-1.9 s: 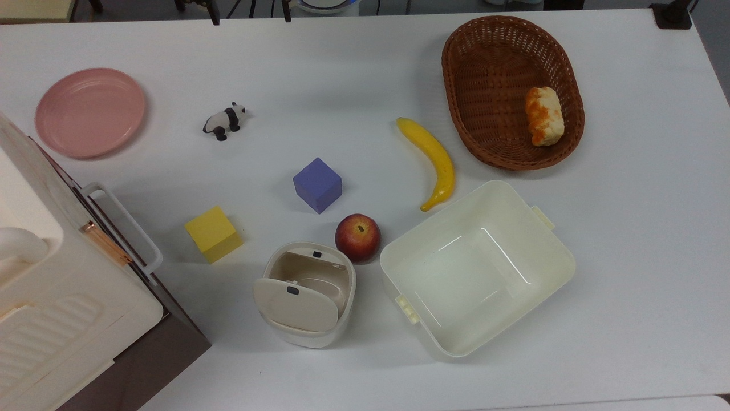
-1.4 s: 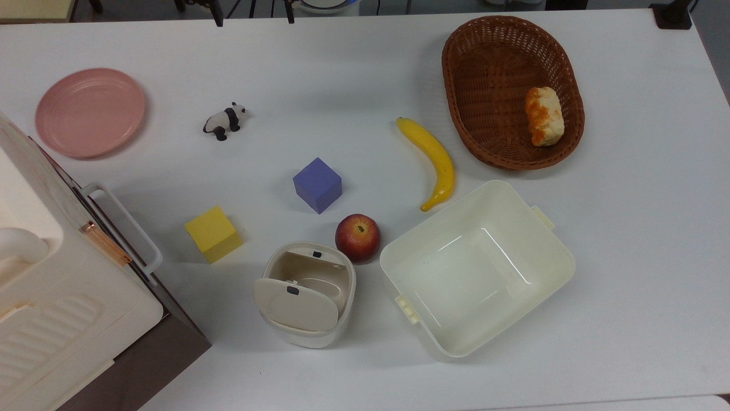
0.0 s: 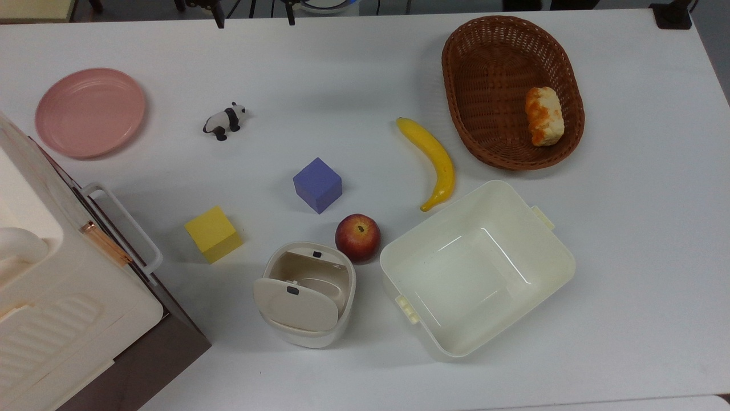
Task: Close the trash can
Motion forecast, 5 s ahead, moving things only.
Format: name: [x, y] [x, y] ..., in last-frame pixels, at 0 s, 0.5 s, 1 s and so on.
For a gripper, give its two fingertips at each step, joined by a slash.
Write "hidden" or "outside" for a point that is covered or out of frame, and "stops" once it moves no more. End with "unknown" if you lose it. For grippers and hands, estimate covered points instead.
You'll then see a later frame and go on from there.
gripper: [225, 25]/[290, 22] [237, 28]/[285, 26] [264, 31]/[266, 31] [265, 58]/[266, 58] [234, 136]/[235, 136] [210, 187]/[211, 187] [206, 228]/[207, 228] [224, 274]/[224, 274] [249, 288]/[250, 288] [250, 293]/[251, 293] [267, 297]/[268, 297]

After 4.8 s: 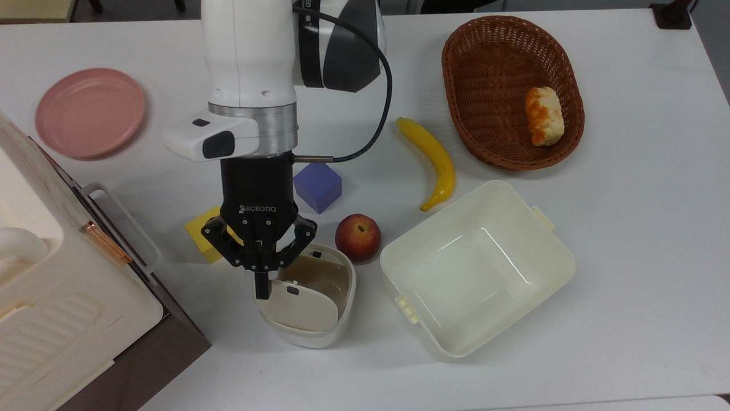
white trash can lid: [297, 305] [297, 304] [299, 298] [301, 291] [305, 289] stops
gripper: [263, 296]/[264, 296] [268, 299]/[269, 299] [274, 298]/[274, 298] [289, 278]/[289, 278] [292, 271]/[293, 271] [295, 263]/[296, 263] [300, 262]/[301, 262] [302, 262]/[302, 262] [302, 262]/[302, 262] [287, 241]/[288, 241] [296, 121]/[298, 121]

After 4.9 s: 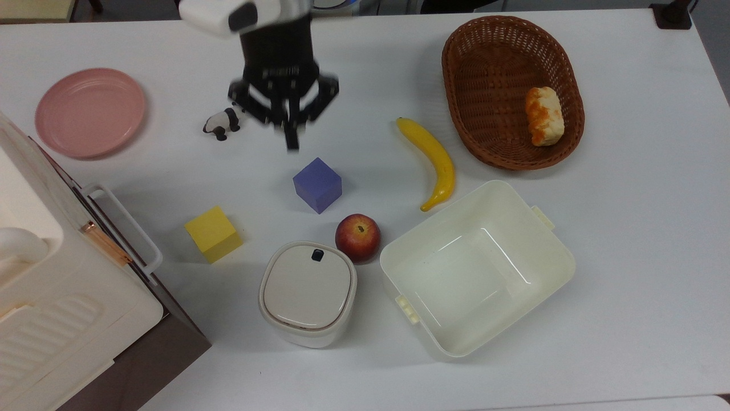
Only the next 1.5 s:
gripper: [293, 150]/[294, 150] [281, 33]/[329, 27] [250, 14]/[314, 11] [245, 12]/[309, 10]

